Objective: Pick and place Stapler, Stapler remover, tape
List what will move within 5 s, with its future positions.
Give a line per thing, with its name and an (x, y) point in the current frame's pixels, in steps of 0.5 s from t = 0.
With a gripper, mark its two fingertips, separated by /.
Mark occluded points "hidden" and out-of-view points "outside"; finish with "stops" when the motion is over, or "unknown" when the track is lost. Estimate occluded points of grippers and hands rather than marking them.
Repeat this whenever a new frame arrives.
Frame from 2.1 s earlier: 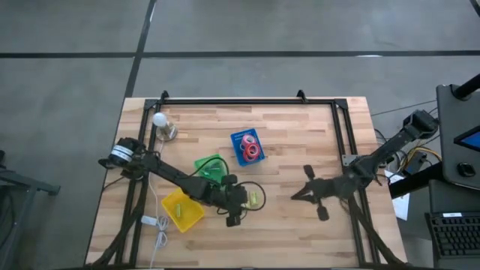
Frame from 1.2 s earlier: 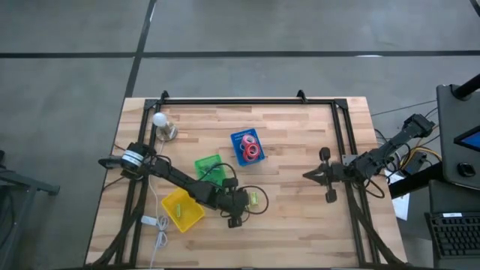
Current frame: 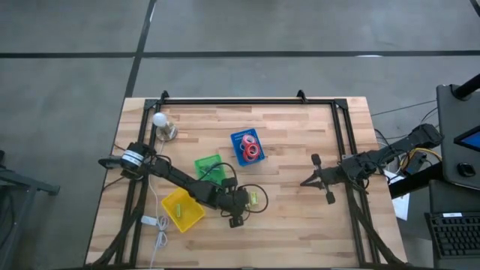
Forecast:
small yellow-green staple box: (247, 201) (233, 206) (190, 207) hidden hidden hidden hidden hidden (187, 211) stops
robot's left gripper: (244, 202)/(245, 207) (233, 207)/(234, 213) (190, 207)/(194, 212) (184, 210)/(188, 215) (184, 204)/(192, 214) (227, 191)/(232, 204) (246, 181)/(250, 197) (255, 188)/(258, 204) stops

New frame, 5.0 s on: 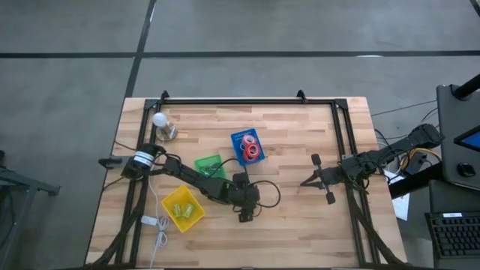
robot's left gripper: (253, 190)/(255, 205) (254, 193)/(255, 204) (250, 193)/(252, 205) (214, 203)/(218, 214) (186, 210)/(192, 220) (181, 201)/(191, 214) (213, 186)/(217, 195) (241, 174)/(241, 174) (219, 161)/(219, 162) (201, 161)/(201, 162) (197, 159)/(197, 161)

